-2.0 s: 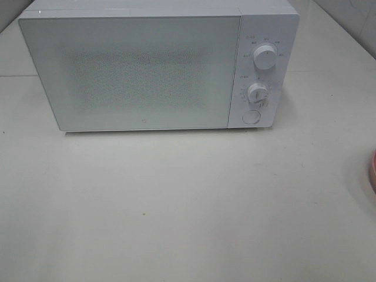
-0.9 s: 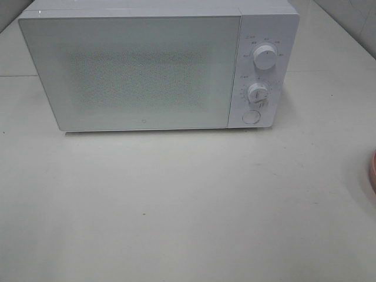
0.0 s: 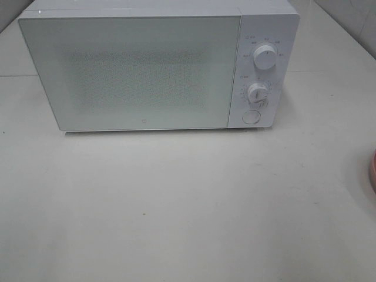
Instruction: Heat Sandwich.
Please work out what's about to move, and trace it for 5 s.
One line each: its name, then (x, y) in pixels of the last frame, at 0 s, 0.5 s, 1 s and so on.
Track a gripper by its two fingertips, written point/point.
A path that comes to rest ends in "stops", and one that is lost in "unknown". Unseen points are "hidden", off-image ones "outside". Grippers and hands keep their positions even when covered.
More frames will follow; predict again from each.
black robot gripper: outside outside outside outside (291, 104)/(294, 98) (268, 122)/(272, 118) (264, 123)/(269, 119) (273, 119)/(275, 114) (279, 117)/(279, 112) (267, 127)/(267, 121) (254, 136)/(254, 131)

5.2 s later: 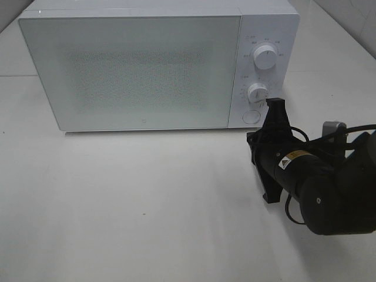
white microwave door: (135, 73) (135, 73) (135, 73) (135, 74) (135, 75) (124, 87) (96, 116) (72, 141) stops
black robot gripper: (248, 140)/(248, 135) (249, 131)/(249, 126) (249, 123)/(249, 118) (249, 120)/(249, 116) (248, 119)/(248, 115) (248, 119)/(248, 115) (248, 119)/(248, 115) (248, 119)/(248, 115) (250, 120)/(250, 116) (253, 122)/(253, 117) (258, 142)/(261, 134)

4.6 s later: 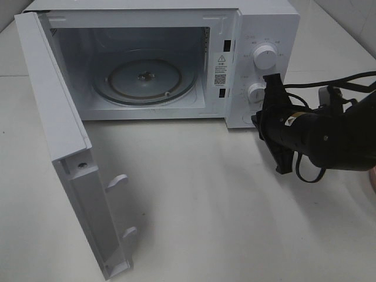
black robot gripper: (254, 122)/(253, 117) (259, 147)/(263, 138) (265, 174)/(273, 164) (302, 179)/(310, 166) (332, 174)/(343, 160) (340, 179)/(359, 164) (344, 188)/(371, 171) (354, 189)/(374, 176) (365, 189)/(375, 181) (370, 188)/(375, 182) (372, 184)/(375, 178)

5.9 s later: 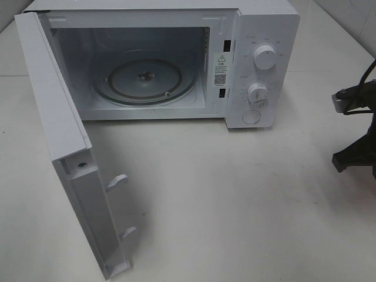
pink plate with sandwich: hidden hidden (371, 164) (352, 166) (332, 166) (302, 156) (266, 145) (240, 143) (227, 146) (224, 148) (213, 141)
black robot gripper: (374, 177)/(375, 171) (368, 182)/(372, 175) (350, 190)/(355, 181) (330, 193)/(334, 183) (312, 195)/(315, 185) (297, 191)/(297, 180) (277, 183)/(276, 172) (269, 178)/(266, 167) (268, 171)/(262, 161) (272, 167)/(265, 158) (262, 159)/(256, 150)

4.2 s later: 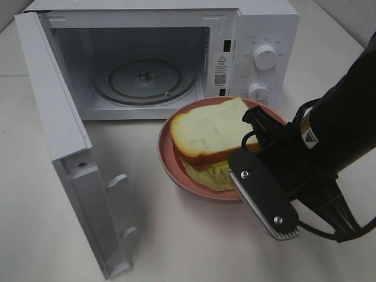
pink plate with sandwich: (224, 147) (225, 148) (202, 133) (174, 125) (157, 118) (149, 109) (146, 97) (145, 91) (144, 89) (143, 83) (143, 77)
black robot gripper: (269, 168)/(262, 159) (274, 167)/(267, 157) (250, 152)/(243, 142) (222, 144)/(215, 135) (200, 138)/(194, 129) (185, 132)/(180, 122) (174, 120)/(171, 110) (165, 113)/(163, 104) (160, 111)/(158, 102) (155, 105)/(154, 96) (153, 99)/(152, 90)

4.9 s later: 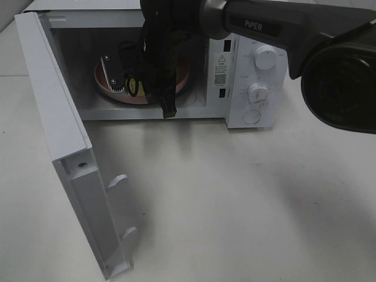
black robot gripper: (153, 99)/(152, 90) (154, 100)/(153, 89) (155, 101)/(154, 87) (156, 101)/(155, 85) (155, 102)/(154, 82) (162, 107)/(161, 85) (170, 112)/(167, 89) (186, 130)/(186, 103) (210, 154)/(216, 125) (246, 172)/(260, 143) (310, 197)/(339, 156)

